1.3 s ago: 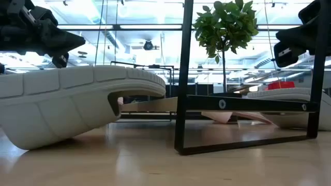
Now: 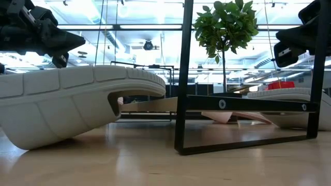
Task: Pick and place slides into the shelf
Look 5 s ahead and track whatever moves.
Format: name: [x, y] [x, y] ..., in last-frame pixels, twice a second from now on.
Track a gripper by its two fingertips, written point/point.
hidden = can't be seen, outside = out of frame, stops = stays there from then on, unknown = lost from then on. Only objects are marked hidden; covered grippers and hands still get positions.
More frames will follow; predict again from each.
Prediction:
robot's left gripper: [84, 42]/[83, 40] [84, 42]/[83, 40] [84, 42]/[83, 40] [84, 42]/[83, 40] [84, 42]/[83, 40] [84, 42]/[83, 40] [87, 37]/[87, 35] [95, 13]/[95, 12] outside outside outside
robot's right gripper: [278, 36]/[276, 37] [278, 36]/[276, 37] [278, 36]/[276, 37] [278, 36]/[276, 37] [277, 36]/[275, 37] [277, 36]/[275, 38] [261, 40]/[261, 42] [250, 10]/[250, 12] outside outside outside

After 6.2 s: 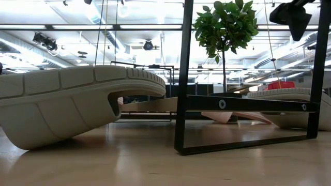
robot's left gripper: outside outside outside outside outside outside outside outside outside outside [120, 0]/outside
robot's right gripper: [330, 23]/[298, 40] outside/[322, 64] outside/[310, 86] outside/[303, 97] [319, 109]/[300, 103] [320, 106]/[319, 106] [328, 85]/[328, 85] [323, 58]/[322, 58] outside/[323, 71] outside/[307, 83] outside/[308, 94]

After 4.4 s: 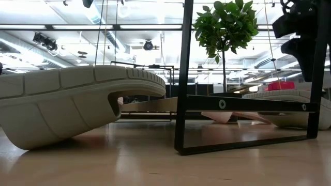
beige slide sandal: [293, 107] [293, 107] [294, 108] [295, 110] [294, 111] [295, 99] [282, 42] hidden hidden hidden hidden
robot's left gripper: outside [121, 0]/outside [120, 0]/outside [120, 0]/outside [120, 0]/outside [120, 0]/outside [120, 0]/outside [120, 0]/outside outside outside outside
robot's right gripper: outside/[309, 81] outside/[305, 92] outside/[318, 106] outside/[313, 112] outside/[321, 123] outside [309, 35]/[307, 39] outside outside outside outside

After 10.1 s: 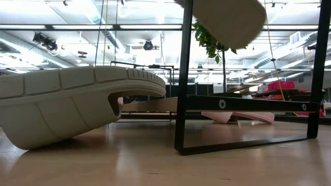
beige slide sandal: [218, 5] [220, 32] [222, 41] [218, 48] [225, 53] [234, 59] [233, 60] [232, 61] [232, 61] [231, 64] [232, 68]
robot's left gripper: outside outside outside [166, 19]/[161, 20] [171, 17]/[166, 18] [173, 37]/[166, 39] [171, 37]/[163, 38] [172, 37]/[160, 38] [174, 40]/[162, 40] [173, 43]/[154, 42] [170, 49]/[147, 47]

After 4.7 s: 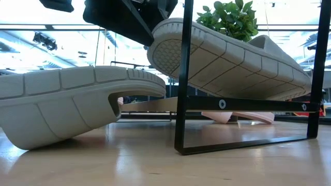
beige slide sandal: [231, 65] [232, 71] [234, 76] [234, 76] [234, 76] [234, 76] [234, 76] [234, 76] [234, 77] [233, 78] [231, 80]
beige slide sandal: [65, 104] [66, 105] [67, 105] [67, 106] [67, 107] [67, 107] [67, 109] [68, 112] [67, 109] [57, 106] [41, 88]
robot's left gripper: [174, 43]/[153, 42] [154, 65]/[129, 61] [104, 71]/[82, 60] [57, 74]/[31, 54] [32, 93]/[8, 71] [18, 115]/outside [27, 116]/[10, 95] [18, 125]/[10, 117] [15, 112]/[10, 106] outside outside

